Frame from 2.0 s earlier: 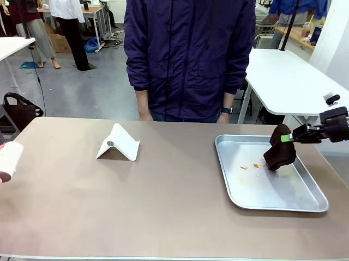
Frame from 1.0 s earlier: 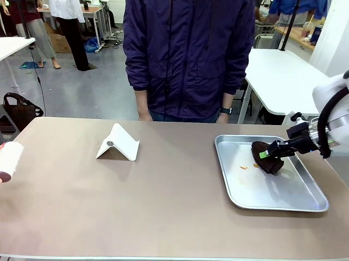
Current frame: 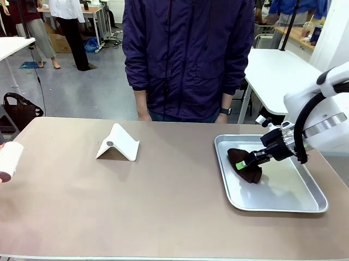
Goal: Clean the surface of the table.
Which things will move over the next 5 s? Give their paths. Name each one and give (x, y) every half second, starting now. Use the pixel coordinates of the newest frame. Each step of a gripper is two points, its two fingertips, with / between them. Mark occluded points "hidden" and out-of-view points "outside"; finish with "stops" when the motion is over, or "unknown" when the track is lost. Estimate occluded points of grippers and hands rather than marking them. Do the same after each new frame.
dark brown cloth: (245, 166) (250, 167) (267, 166) (278, 165) (280, 154) (304, 159) (315, 164) (315, 164) (315, 164) (315, 164) (307, 162)
robot's right gripper: (238, 168)/(237, 168) (240, 170)/(239, 170) (262, 167)/(260, 166) (272, 161)/(272, 160) (280, 144)/(281, 142) (310, 146)/(311, 143) (320, 152)/(321, 149) stops

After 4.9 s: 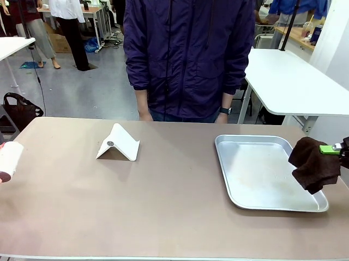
dark brown cloth: (315, 164) (275, 151) (236, 138) (214, 145) (195, 157) (191, 163) (186, 160) (184, 156) (189, 152) stops
lint roller with black handle: (7, 162) (32, 154) (58, 146) (85, 141) (111, 137) (113, 136) (122, 130) (126, 127) (126, 128) (123, 130) (124, 134)
robot's left gripper: outside outside (27, 148)/(30, 153) (86, 140)/(85, 144) (94, 137)/(92, 141) (97, 136)/(95, 139) (114, 124)/(109, 128) (121, 121)/(116, 122) (120, 119)/(114, 120) (117, 121)/(112, 123) (119, 124)/(113, 126)
robot's right gripper: (319, 153)/(320, 150) (297, 141)/(298, 138) (241, 121)/(241, 119) (197, 147)/(195, 145) (194, 147)/(193, 145) (190, 152)/(188, 151) (184, 147)/(182, 146) (181, 145)/(180, 143) (188, 141)/(186, 139) stops

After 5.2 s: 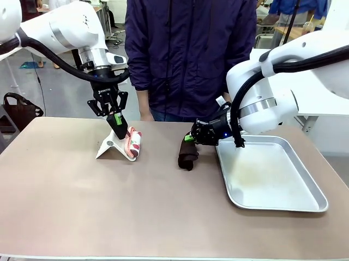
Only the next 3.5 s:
robot's left gripper: (120, 125)/(114, 127) (127, 121)/(107, 125) (124, 121)/(106, 125) (117, 113)/(93, 119) (93, 105)/(73, 118) (48, 106)/(51, 128) (33, 107)/(49, 129) (41, 101)/(57, 123)
robot's right gripper: (187, 141)/(186, 140) (193, 145)/(182, 134) (192, 146)/(182, 136) (196, 147)/(182, 133) (209, 143)/(196, 128) (230, 146)/(222, 127) (259, 148)/(260, 122) (263, 148)/(266, 121)

